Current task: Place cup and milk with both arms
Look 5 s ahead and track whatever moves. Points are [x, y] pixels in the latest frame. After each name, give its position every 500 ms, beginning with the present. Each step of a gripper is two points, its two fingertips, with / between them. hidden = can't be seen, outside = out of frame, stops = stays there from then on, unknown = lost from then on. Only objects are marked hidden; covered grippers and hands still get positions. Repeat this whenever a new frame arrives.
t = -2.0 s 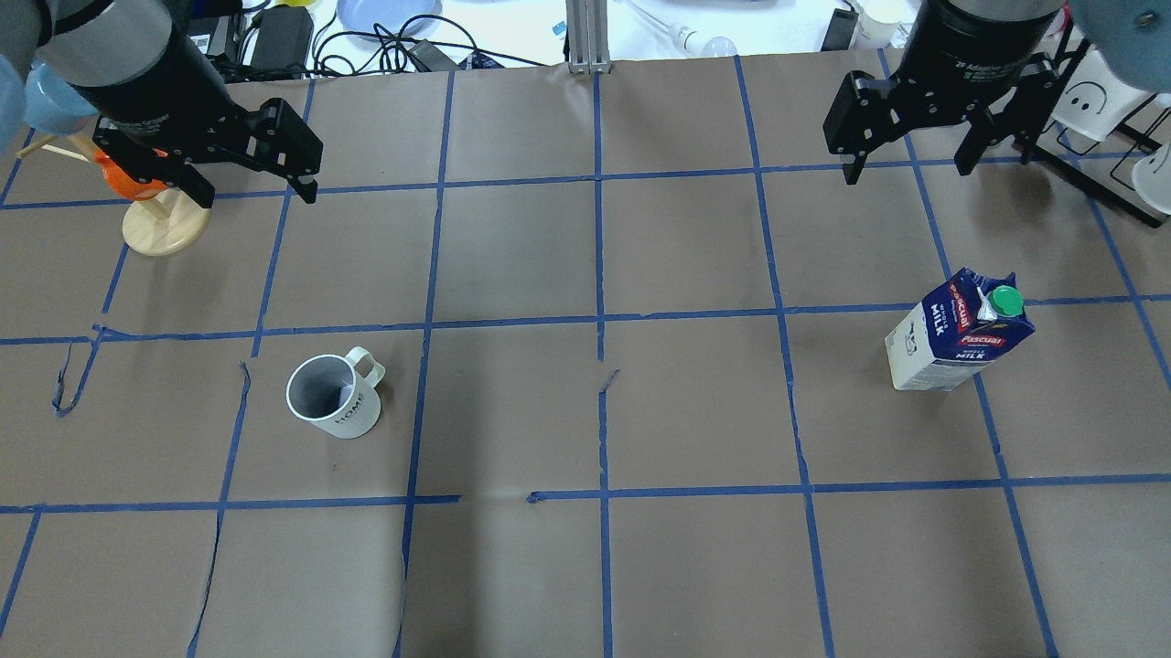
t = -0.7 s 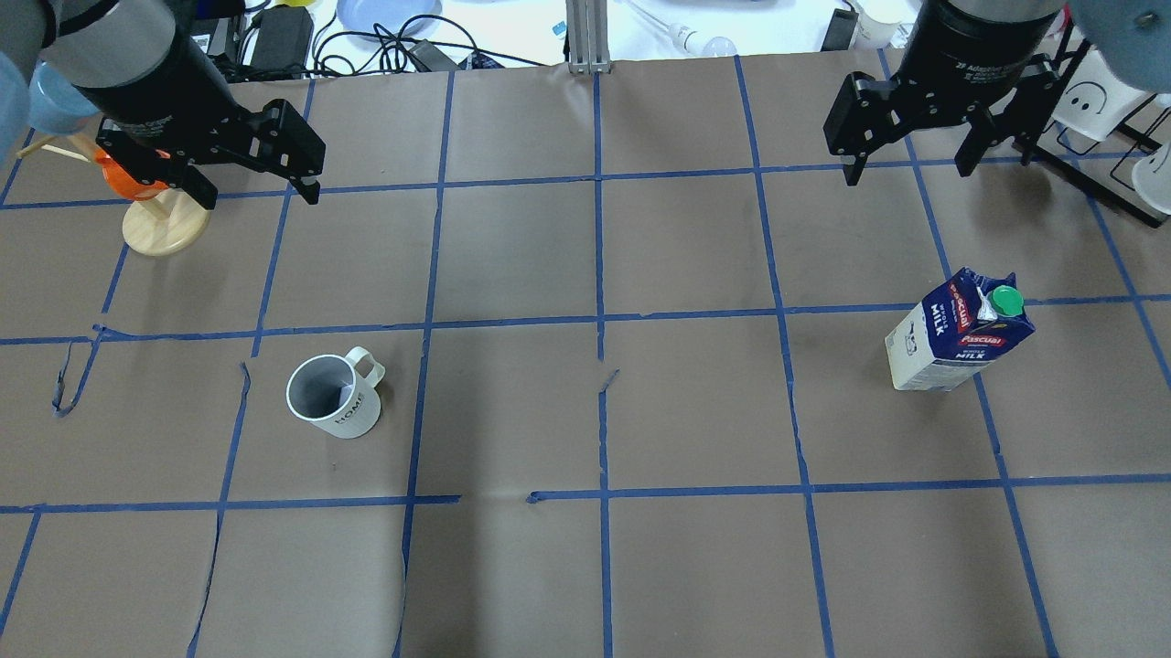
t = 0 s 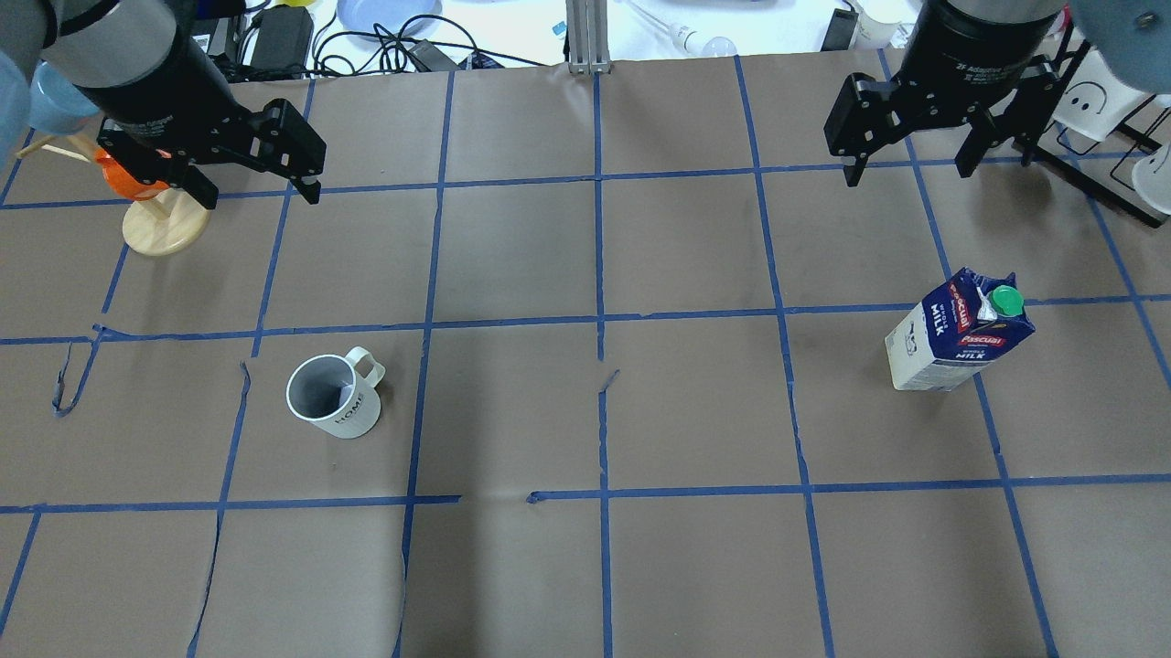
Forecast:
white mug: [337, 393] [337, 393] [337, 393] [337, 393] [337, 393] [337, 392] [340, 388] [364, 356] [470, 289] [558, 255] [586, 274]
robot's left gripper: [217, 201]/[312, 195] [222, 213]/[316, 207] [207, 251]/[297, 244] [243, 330]/[320, 327] [249, 366]/[322, 364] [258, 389]/[324, 384] [296, 390]/[312, 388] [325, 356]/[328, 356] [428, 293]/[431, 292] [529, 251]/[532, 250] [553, 273]/[556, 272]

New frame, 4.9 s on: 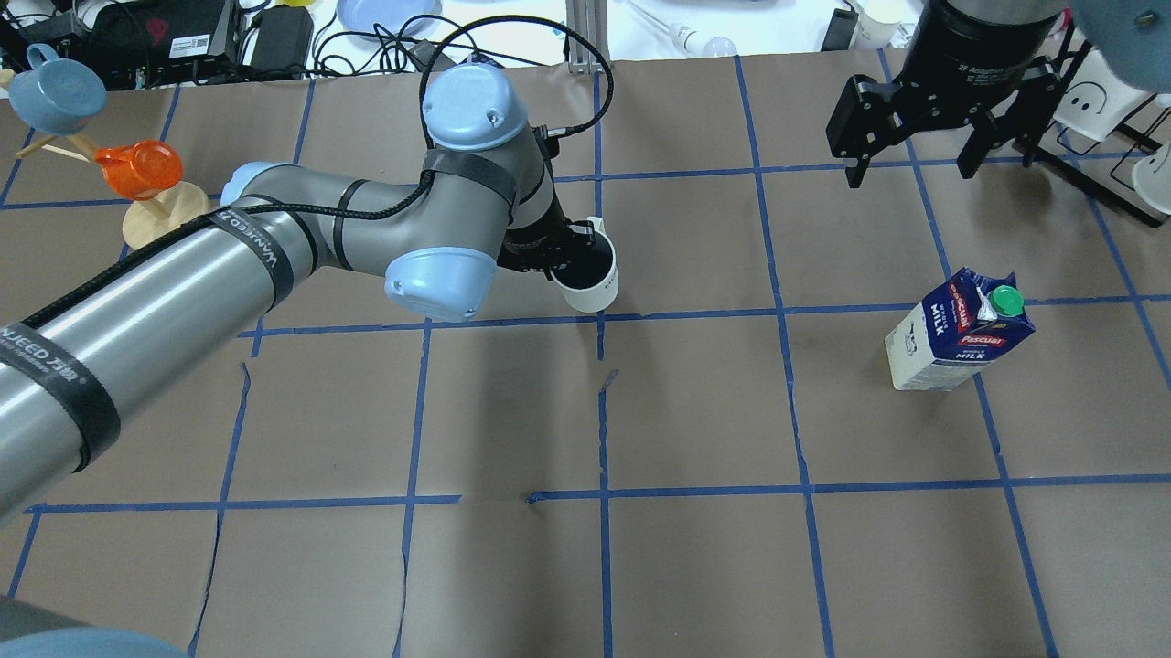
blue and white milk carton: [955, 334] [955, 334] [955, 334] [955, 334] [955, 334] [955, 334] [955, 334] [950, 337] [950, 336] [950, 301] [877, 245]
robot's left gripper: [550, 270]/[553, 269] [552, 284]/[565, 281] [507, 259]/[552, 251] [349, 219]/[420, 214] [253, 197]/[338, 194] [228, 191]/[318, 188] [217, 197]/[308, 195] stops
robot's right gripper: [855, 179]/[959, 170] [855, 180]/[959, 171] [877, 178]/[981, 171] [973, 204]/[1074, 208] [958, 266]/[1040, 273] [944, 290]/[1020, 296] [946, 298]/[1013, 303] [952, 304]/[1004, 308] [963, 304]/[1004, 306] [967, 272]/[1010, 274] [896, 197]/[937, 195]

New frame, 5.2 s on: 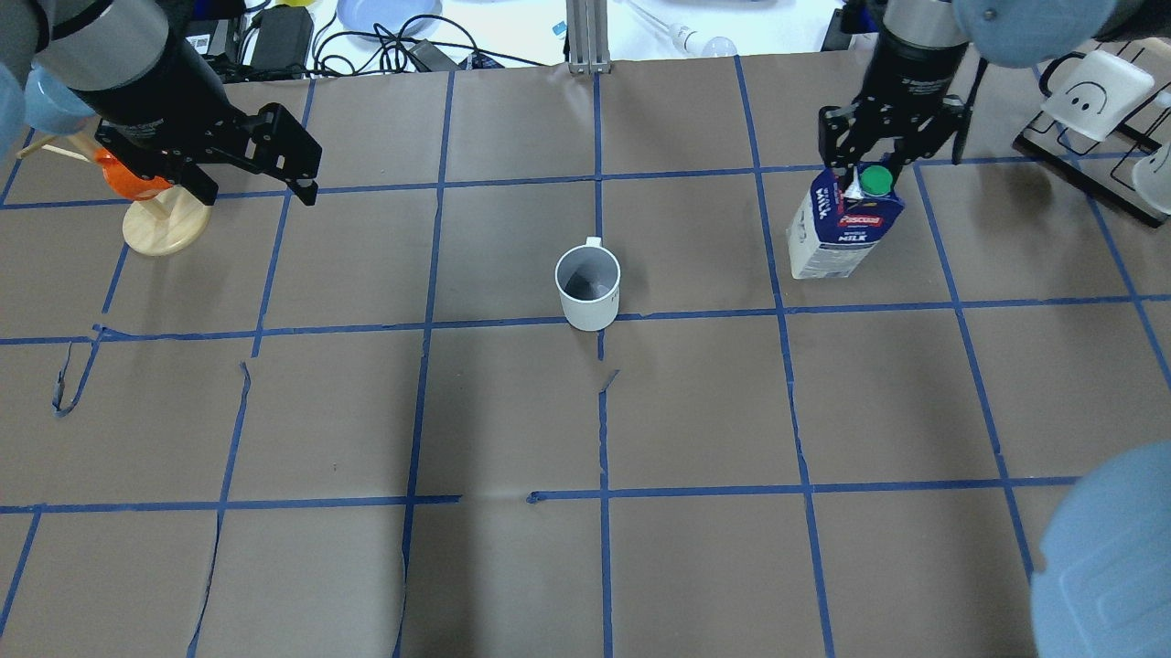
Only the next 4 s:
blue and white milk carton: [842, 223] [782, 241] [722, 258] [670, 275] stops
robot's right gripper: [843, 188]/[883, 184] [729, 208]/[767, 204] [669, 233]/[708, 230] [654, 245]/[695, 242] [641, 240]/[717, 232] [672, 199]/[758, 190] [724, 179]/[824, 173] [794, 216]/[899, 212] [807, 214]/[912, 209]

